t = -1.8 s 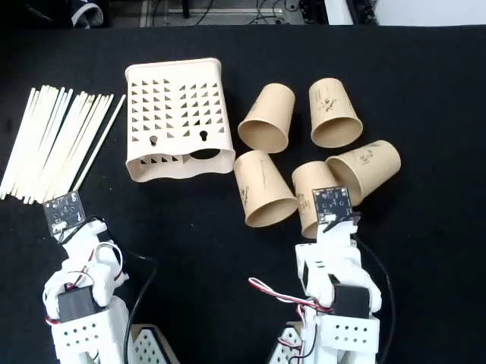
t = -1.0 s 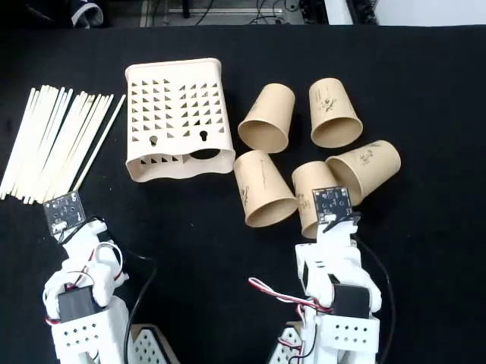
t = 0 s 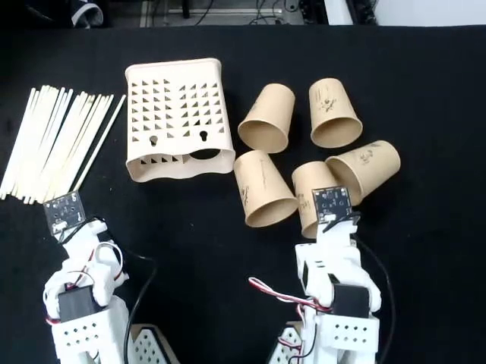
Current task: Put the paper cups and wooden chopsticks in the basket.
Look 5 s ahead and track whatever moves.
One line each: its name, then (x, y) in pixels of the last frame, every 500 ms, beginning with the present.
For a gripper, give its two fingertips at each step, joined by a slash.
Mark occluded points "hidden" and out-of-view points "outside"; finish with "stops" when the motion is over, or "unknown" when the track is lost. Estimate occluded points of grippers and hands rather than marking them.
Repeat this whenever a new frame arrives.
beige plastic basket: (179, 120) (179, 120) (179, 120) (178, 120) (173, 118) (173, 126) (175, 137) (177, 149) (179, 165) (179, 175) (176, 175)
left gripper: (90, 244)/(84, 246) (102, 216)/(84, 219) (115, 187)/(85, 191) (126, 162)/(90, 165) (135, 152)/(114, 150) (132, 145)/(117, 144) (126, 140)/(115, 141) (126, 137)/(113, 139) (148, 143)/(110, 142) (139, 153)/(88, 153) (85, 168)/(36, 177)
right gripper: (320, 232)/(327, 232) (320, 232)/(327, 232) (320, 232)/(327, 232) (320, 232)/(327, 232) (320, 232)/(327, 232) (320, 232)/(327, 232) (320, 232)/(327, 232) (320, 232)/(327, 232) (320, 232)/(327, 232) (320, 233)/(330, 230) (322, 236)/(338, 224)

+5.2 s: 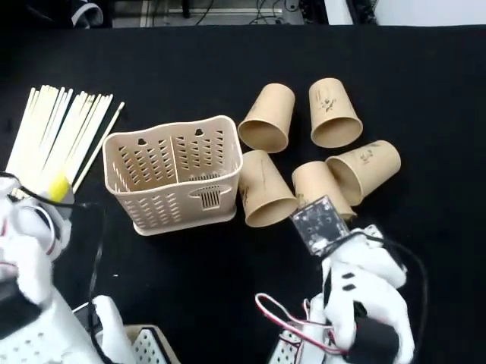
brown paper cup: (264, 190) (264, 189) (257, 189) (263, 189) (284, 202) (270, 162) (195, 126) (195, 140) (200, 157) stops
left gripper: (64, 174)/(15, 186) (77, 199)/(36, 220) (102, 227)/(82, 234) (105, 233)/(90, 236) (106, 233)/(91, 236) (106, 233)/(91, 236) (115, 234)/(100, 236) stops
right gripper: (323, 237)/(342, 221) (275, 227)/(293, 200) (258, 209)/(266, 187) (280, 191)/(286, 177) (312, 187)/(319, 182) (299, 133)/(311, 127) (221, 98)/(231, 93) (219, 115)/(238, 102) (245, 127)/(272, 106) (296, 170)/(327, 142) (316, 218)/(341, 194)

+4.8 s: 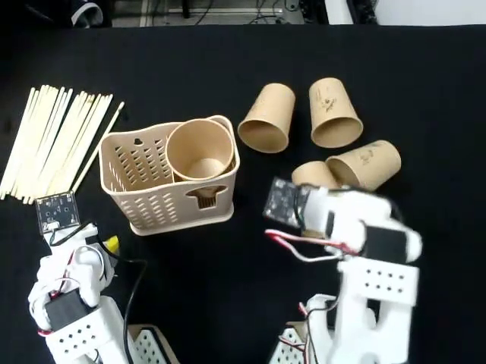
brown paper cup: (322, 200) (309, 205) (307, 201) (287, 174) (224, 145) (190, 140) (195, 148) (200, 152) stops
brown paper cup: (268, 119) (268, 119) (268, 119) (268, 119) hidden (268, 119) hidden (268, 119) (268, 119) (260, 125) (268, 129)
right gripper: (317, 220)/(348, 191) (314, 214)/(330, 199) (325, 191)/(333, 184) (312, 150)/(321, 144) (248, 120)/(259, 114) (211, 117)/(226, 107) (226, 122)/(248, 103) (257, 136)/(285, 105) (270, 140)/(298, 110) (271, 131)/(287, 117) (286, 122)/(294, 116)

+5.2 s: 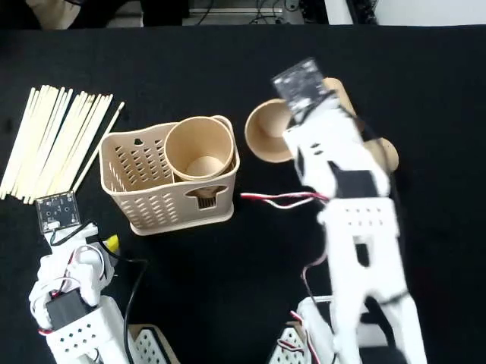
brown paper cup: (276, 130) (289, 116) (224, 148) (208, 147) (199, 147) stops
brown paper cup: (334, 114) (334, 114) hidden hidden (334, 114) (334, 114) (332, 115) (322, 123) (305, 107) (256, 112) (217, 157)
right gripper: (295, 118)/(304, 112) (321, 98)/(333, 94) (252, 119)/(265, 111) (242, 119)/(257, 107) (267, 127)/(289, 105) (321, 139)/(349, 100) (339, 128)/(356, 102) (337, 119)/(346, 110) (324, 99)/(333, 93) (280, 98)/(291, 92) (245, 137)/(257, 130)

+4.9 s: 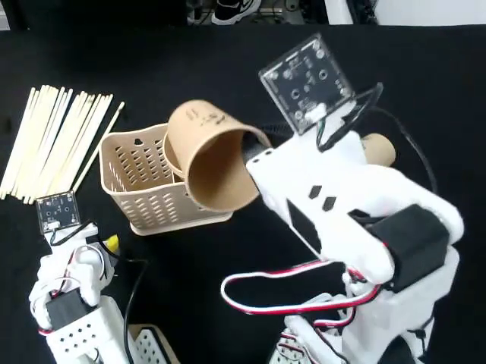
brown paper cup: (219, 155) (208, 165) (204, 156) (200, 147) (198, 143) stops
brown paper cup: (358, 167) (358, 167) (358, 167) (358, 167) hidden hidden (358, 167) (353, 169) (332, 155) (259, 150) (206, 144)
right gripper: (247, 135)/(259, 127) (236, 146)/(247, 140) (217, 144)/(231, 134) (198, 141)/(215, 128) (236, 133)/(258, 115) (302, 145)/(327, 120) (345, 182)/(366, 152) (352, 173)/(364, 161) (348, 145)/(357, 138) (283, 125)/(294, 119) (229, 115)/(241, 109)

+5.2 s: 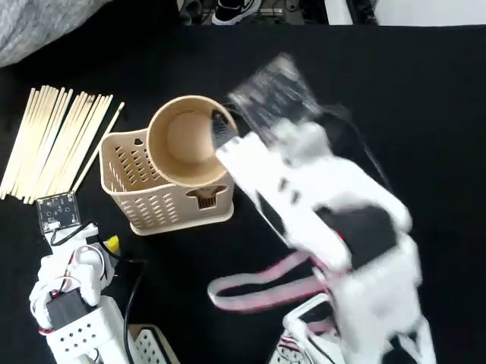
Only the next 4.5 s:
left gripper: (116, 236)/(102, 237) (116, 236)/(102, 237) (116, 236)/(102, 237) (116, 236)/(102, 237) (114, 232)/(98, 234) (103, 215)/(80, 220) (85, 191)/(56, 200) (60, 160)/(22, 172) (52, 131)/(14, 142) (72, 123)/(35, 135)
right gripper: (215, 112)/(226, 106) (212, 118)/(225, 110) (207, 133)/(219, 126) (198, 161)/(203, 157) (211, 165)/(216, 162) (268, 180)/(274, 177) (299, 196)/(306, 193) (294, 213)/(300, 210) stops

